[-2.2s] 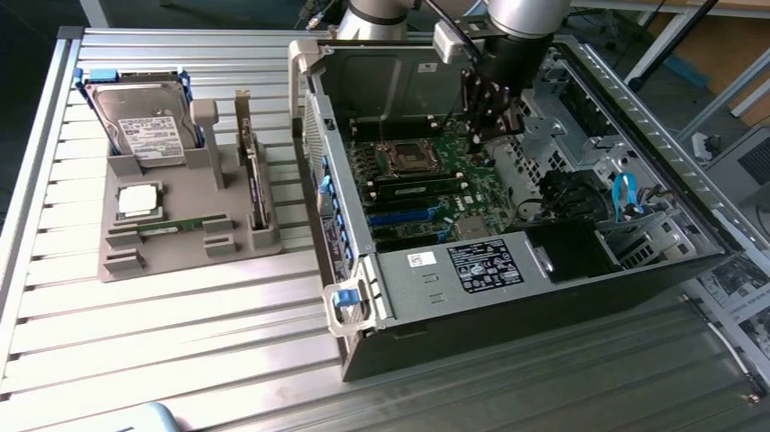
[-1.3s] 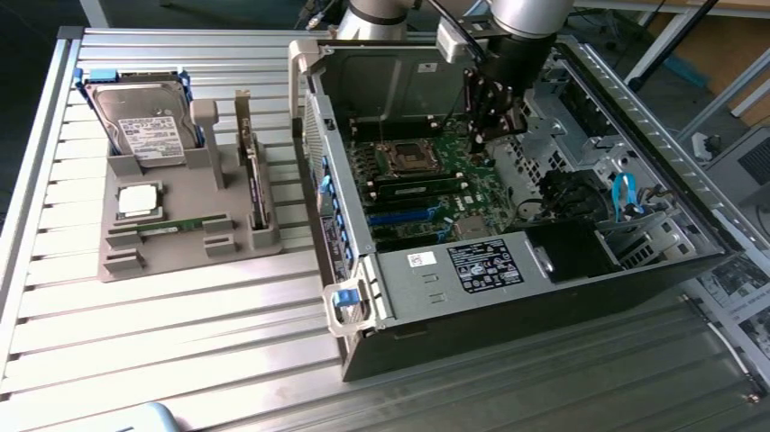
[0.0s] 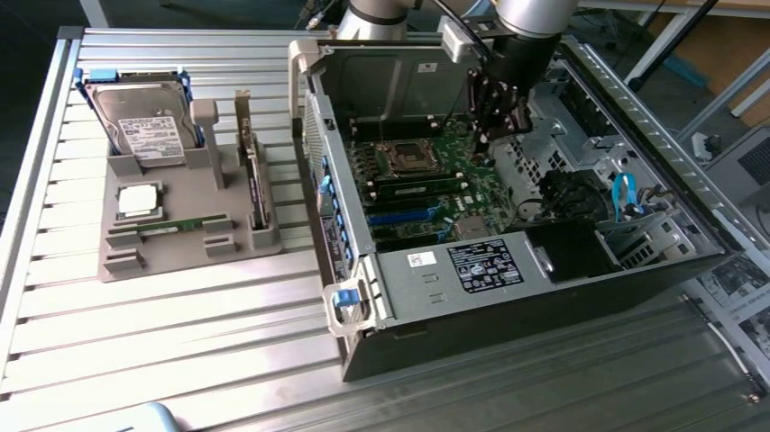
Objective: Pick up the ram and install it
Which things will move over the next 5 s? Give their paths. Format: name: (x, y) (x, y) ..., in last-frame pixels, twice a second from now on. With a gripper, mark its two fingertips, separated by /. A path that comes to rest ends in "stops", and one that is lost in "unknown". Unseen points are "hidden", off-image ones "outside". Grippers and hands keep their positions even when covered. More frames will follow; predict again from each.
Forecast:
gripper: (478, 148)/(478, 148) (481, 148)/(481, 148) (484, 148)/(485, 148) (488, 148)/(488, 148) (491, 147)/(491, 148) (494, 147)/(494, 148) (497, 147)/(497, 148) stops

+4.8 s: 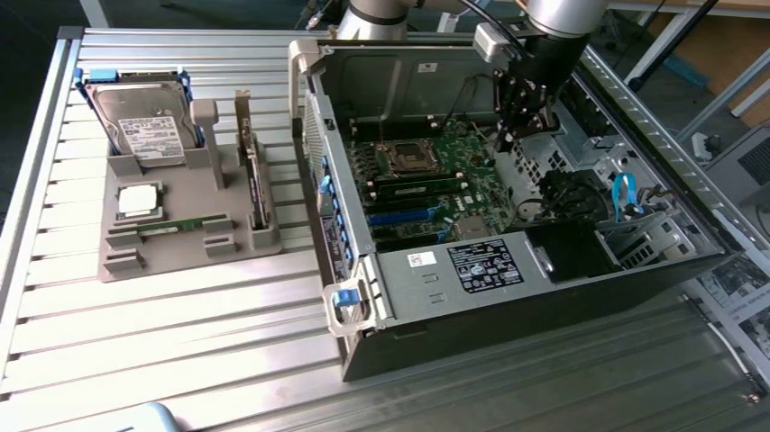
gripper: (503, 147)/(503, 147) (502, 147)/(503, 147) (497, 148)/(497, 148) (484, 150)/(485, 150) (476, 152)/(477, 152) (469, 155)/(469, 156) (466, 160)/(466, 160) (464, 164)/(464, 165) (461, 169)/(462, 170) (460, 173)/(460, 174) (459, 175)/(459, 175)

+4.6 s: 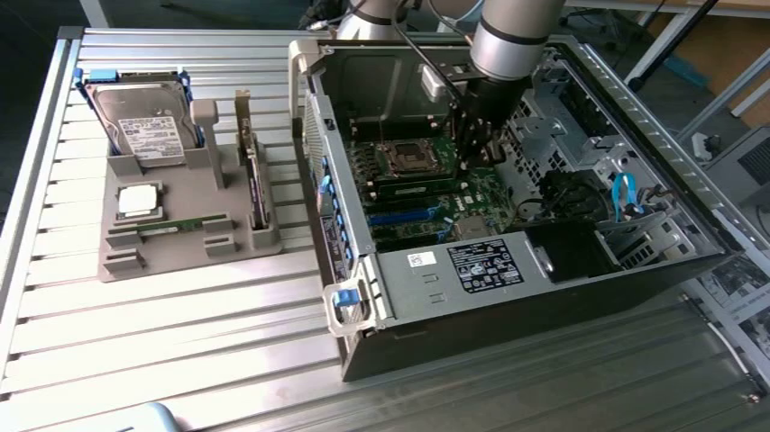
gripper: (460, 174)/(460, 174) (459, 176)/(459, 176) (457, 178)/(457, 179) (457, 178)/(457, 179) (459, 174)/(459, 174) (458, 171)/(458, 172) (447, 172)/(447, 172) (435, 173)/(435, 173) (416, 175)/(416, 175) (401, 176)/(401, 177) (389, 178)/(389, 178)

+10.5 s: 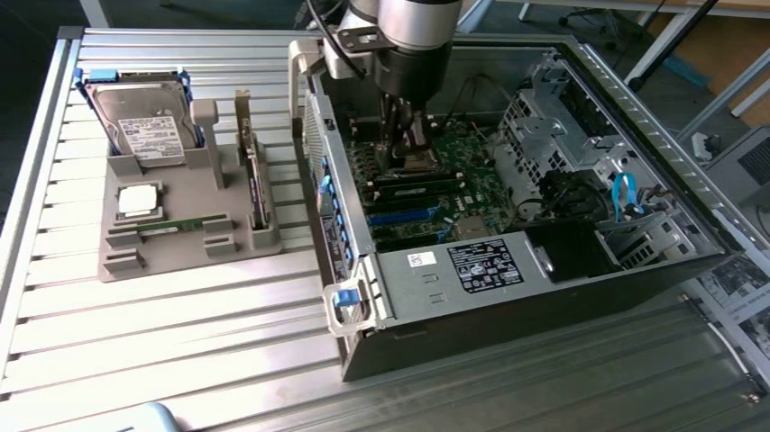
gripper: (394, 163)/(394, 164) (397, 160)/(397, 160) (407, 158)/(407, 158) (417, 157)/(417, 157) (430, 156)/(431, 156) (441, 155)/(441, 155) (450, 154)/(450, 155) (461, 153)/(462, 154) (474, 152)/(474, 153) (486, 151)/(486, 152) (493, 151)/(493, 151)

